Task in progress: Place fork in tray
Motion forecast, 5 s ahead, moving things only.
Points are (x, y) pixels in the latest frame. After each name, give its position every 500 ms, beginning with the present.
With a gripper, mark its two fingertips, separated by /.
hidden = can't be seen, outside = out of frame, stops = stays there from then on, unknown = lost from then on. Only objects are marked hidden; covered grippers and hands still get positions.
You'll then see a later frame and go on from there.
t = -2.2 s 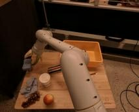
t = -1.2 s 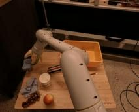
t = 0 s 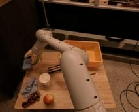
robot's right gripper: (26, 58)/(40, 61) (26, 57)/(41, 60) (39, 50)/(52, 54) (51, 46)/(65, 53) (61, 43)/(75, 52) (61, 43)/(75, 52) (68, 47)/(81, 57) (73, 52)/(85, 63) (75, 54)/(86, 65) (78, 56)/(87, 68) (77, 56)/(87, 68)

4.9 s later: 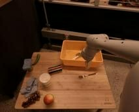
robot's right gripper: (77, 56)/(87, 68) (76, 56)/(87, 67) (77, 53)/(89, 63) (79, 52)/(89, 61) (80, 54)/(90, 58) (80, 56)/(89, 58) (84, 60)/(90, 59) (84, 61)/(89, 59) (95, 72)/(92, 64) (97, 74)/(91, 65) (99, 82)/(94, 68)

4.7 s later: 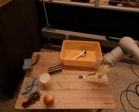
robot's right gripper: (98, 76)/(92, 65) (99, 85)/(94, 69) (93, 87)/(92, 71) (93, 84)/(93, 69) (93, 84)/(93, 69) (88, 82)/(88, 68) (87, 82)/(85, 68) (85, 82)/(84, 68) (85, 80)/(83, 68) (86, 79)/(84, 67) (88, 79)/(86, 69)

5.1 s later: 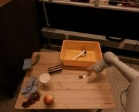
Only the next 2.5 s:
metal fork: (87, 76) (88, 77) (88, 77) (88, 76) (86, 69) (82, 58)
robot's right gripper: (88, 79)/(86, 69) (88, 77)/(87, 74) (88, 77)/(88, 76) (88, 76)/(88, 75) (86, 69)/(86, 68) (82, 58)/(82, 57)

